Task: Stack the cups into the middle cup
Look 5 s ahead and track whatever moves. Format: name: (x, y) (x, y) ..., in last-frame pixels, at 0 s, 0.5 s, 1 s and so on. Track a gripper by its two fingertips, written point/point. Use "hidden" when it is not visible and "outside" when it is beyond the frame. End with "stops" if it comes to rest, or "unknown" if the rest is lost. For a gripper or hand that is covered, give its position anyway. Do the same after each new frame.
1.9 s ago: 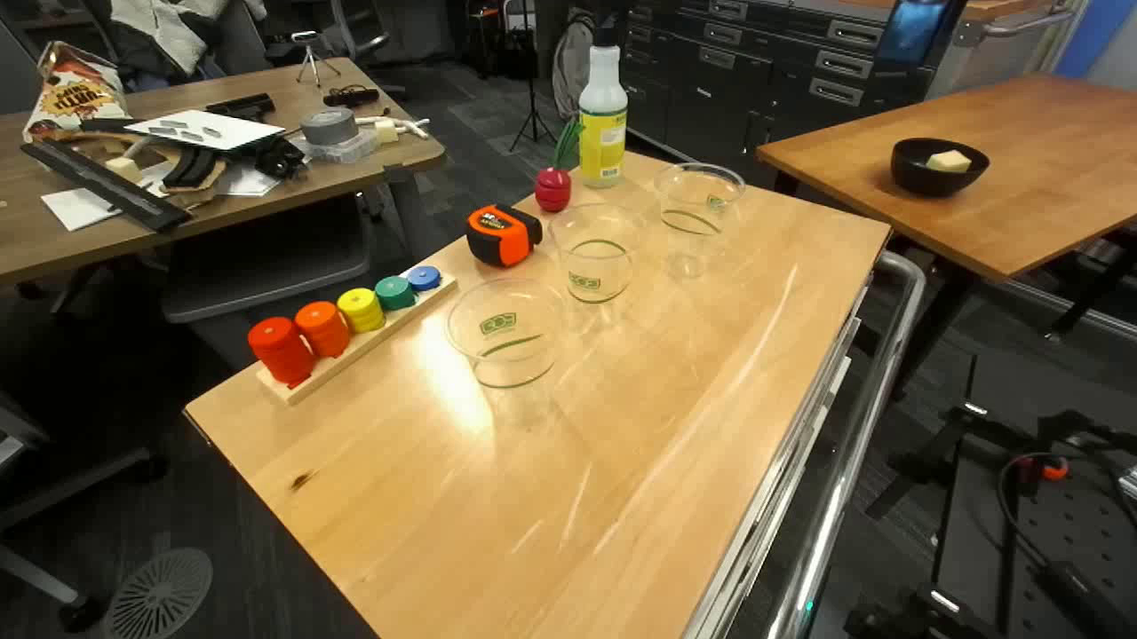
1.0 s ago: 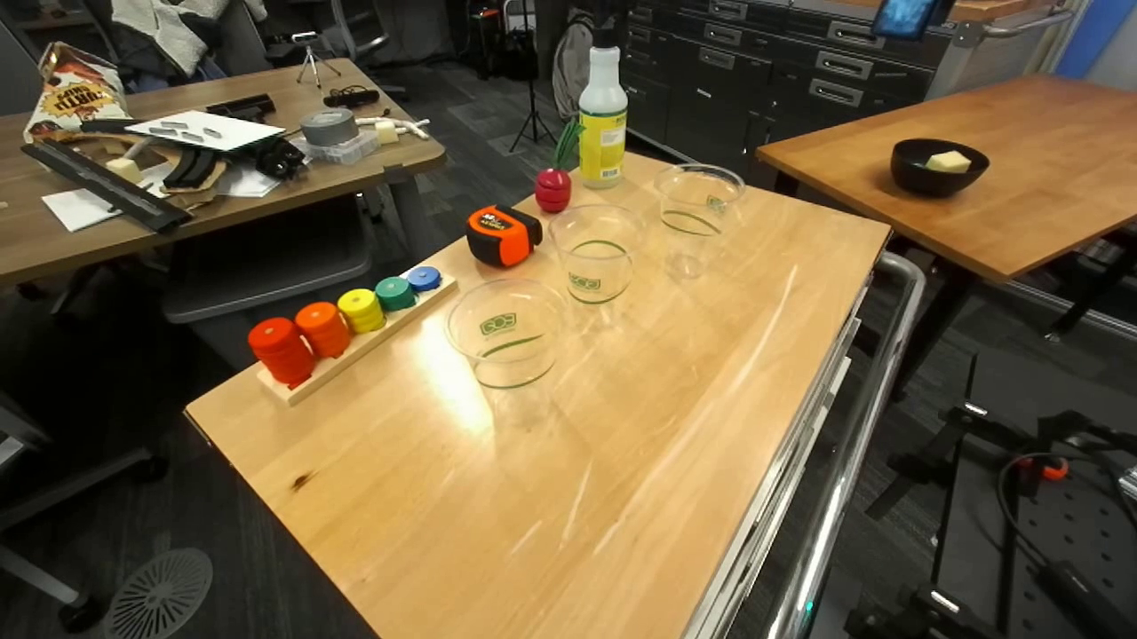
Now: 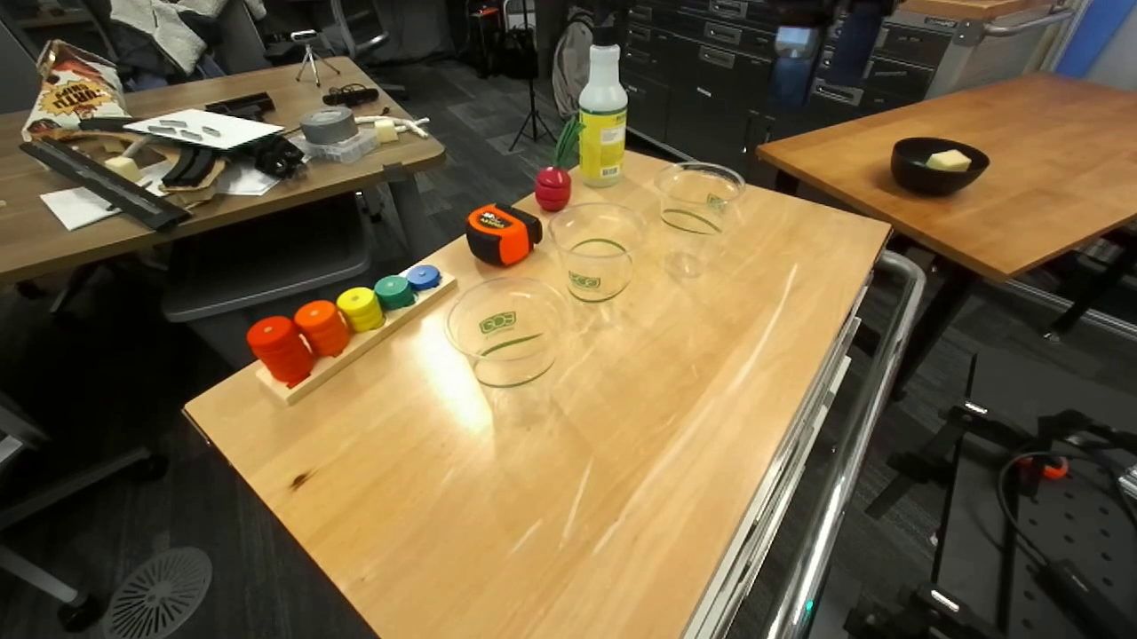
clear plastic cup with green stripe: (510, 350) (510, 350) (510, 350) (510, 350) (510, 350) (507, 346) (465, 346) (424, 173) (523, 85) (606, 114) (624, 154)
gripper: (835, 94)/(784, 118) (738, 188)/(670, 226) (672, 265)/(581, 307) (603, 297)/(504, 326) (593, 323)/(533, 344) (556, 328)/(548, 330) (523, 335)/(516, 336) (482, 164)/(474, 163) (582, 53)/(575, 52) (660, 100)/(653, 100) (676, 148)/(669, 148)

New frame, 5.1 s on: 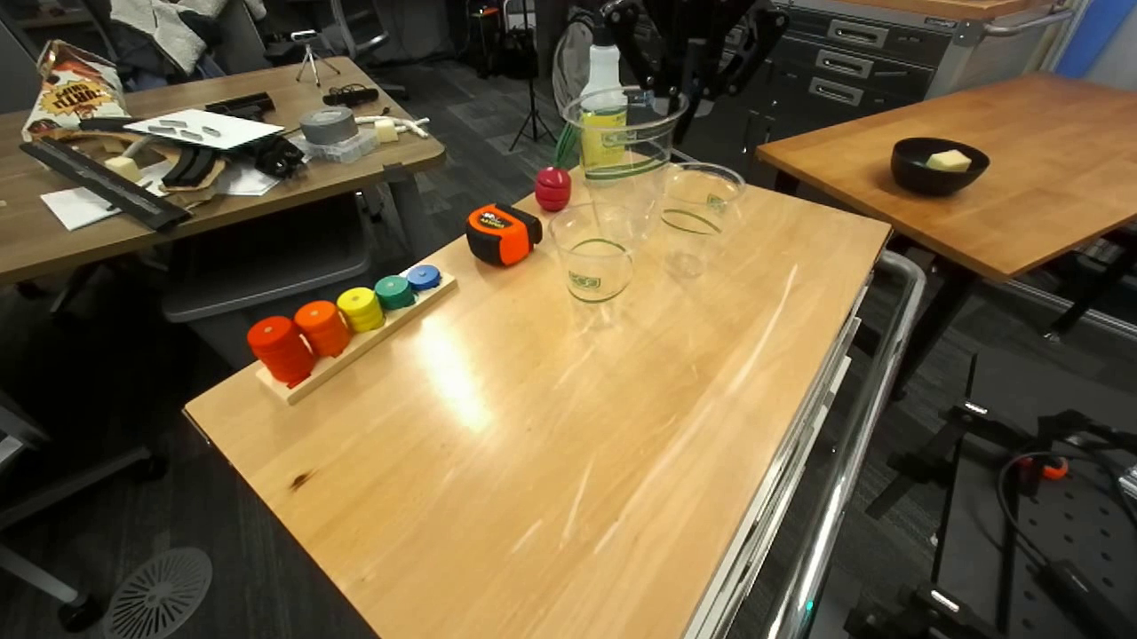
clear plastic cup with green stripe: (625, 160) (607, 191) (590, 224) (594, 248) (608, 259) stops
gripper: (674, 149)/(667, 149) (666, 172)/(659, 173) (630, 211)/(625, 211) (633, 217)/(618, 220) (662, 161)/(594, 170) (722, 139)/(636, 152) (783, 124)/(698, 129) (802, 150)/(715, 155) (800, 184)/(714, 187) (749, 206)/(688, 206) (723, 208)/(708, 208)

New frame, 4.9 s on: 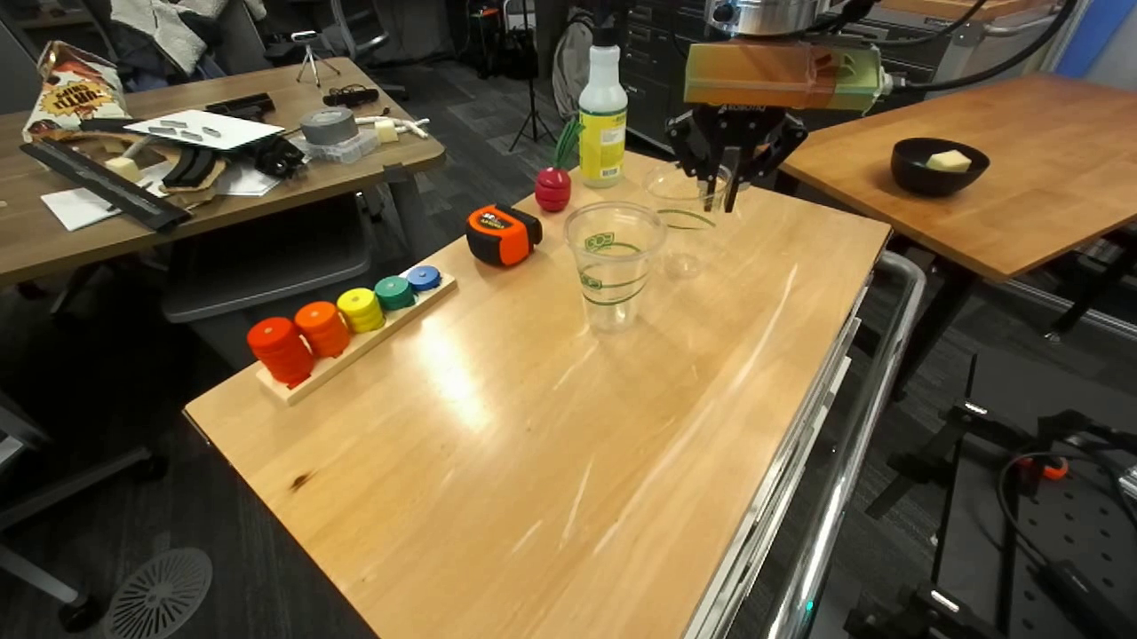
clear plastic cup with green stripe: (686, 218) (681, 190) (616, 100) (554, 79) (579, 97) (610, 139) (631, 192) (623, 221) (615, 250) stops
gripper: (724, 210)/(704, 209) (715, 182)/(712, 182) (654, 83)/(650, 82) (596, 69)/(593, 68) (621, 93)/(617, 92) (652, 124)/(648, 124) (672, 172)/(669, 172) (652, 178)/(648, 177) (673, 181)/(621, 176) (730, 122)/(641, 134) (743, 44)/(659, 59)

